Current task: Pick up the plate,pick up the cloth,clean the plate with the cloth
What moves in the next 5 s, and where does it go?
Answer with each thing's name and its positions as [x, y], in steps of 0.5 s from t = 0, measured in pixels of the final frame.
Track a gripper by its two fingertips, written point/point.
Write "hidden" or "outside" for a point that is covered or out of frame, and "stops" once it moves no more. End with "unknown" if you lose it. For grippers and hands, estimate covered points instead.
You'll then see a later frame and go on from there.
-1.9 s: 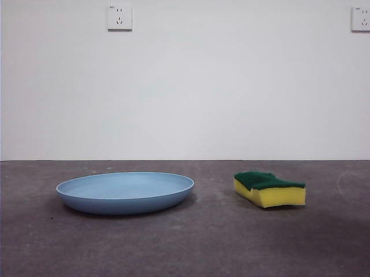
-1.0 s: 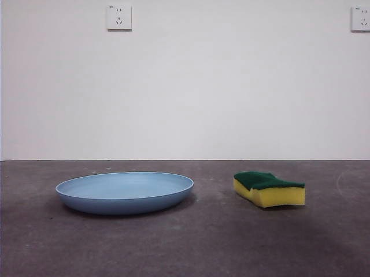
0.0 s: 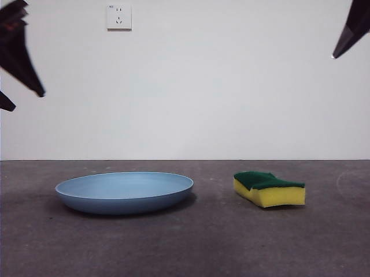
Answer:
blue plate: [125, 193] [125, 193] [125, 193] [122, 181] [109, 127] [97, 97] [92, 97] [103, 95] [162, 83] [185, 78] [191, 79]
yellow and green sponge: [269, 190] [269, 190] [269, 190] [269, 190] [269, 190] [269, 190] [268, 191] [239, 125] [189, 66] [240, 84] [245, 79]
left gripper: [14, 109]/[43, 95] [55, 148]/[92, 134] [62, 192]/[92, 184] [71, 182]/[79, 180] [57, 118]/[65, 115] [46, 80]/[53, 78] [41, 80]/[49, 78] [51, 79]/[59, 76] [101, 68]/[107, 65] [122, 61]/[129, 59] [125, 61]/[131, 59]
right gripper: [334, 57]/[369, 70] [330, 55]/[369, 69] [330, 55]/[369, 69] [317, 64]/[358, 77] [267, 110]/[306, 117] [243, 159]/[279, 159] [257, 189]/[278, 185] [241, 121]/[250, 118] [191, 59]/[200, 57] [236, 81]/[245, 77] [242, 78]/[250, 74]

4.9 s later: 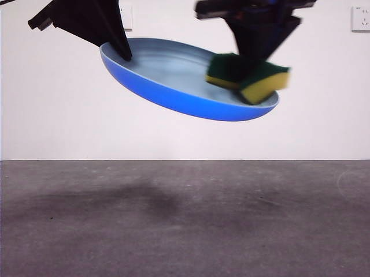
blue plate: [189, 80] [198, 77] [173, 113] [148, 151] [121, 195] stops
yellow and green sponge: [247, 78] [237, 82] [240, 49] [247, 16] [307, 5] [286, 127] [288, 187] [293, 192] stops
left gripper: [123, 62]/[129, 60] [133, 59]/[139, 57] [115, 90]/[122, 88] [96, 124]/[104, 122] [66, 185]/[79, 184] [39, 68]/[82, 56] outside outside outside outside outside
right gripper: [244, 76]/[252, 72] [235, 85]/[244, 81] [238, 49]/[247, 45] [245, 14]/[254, 11] [301, 4]/[309, 3] [283, 125]/[291, 121] [263, 180]/[302, 176] [297, 60]/[322, 61] outside outside outside

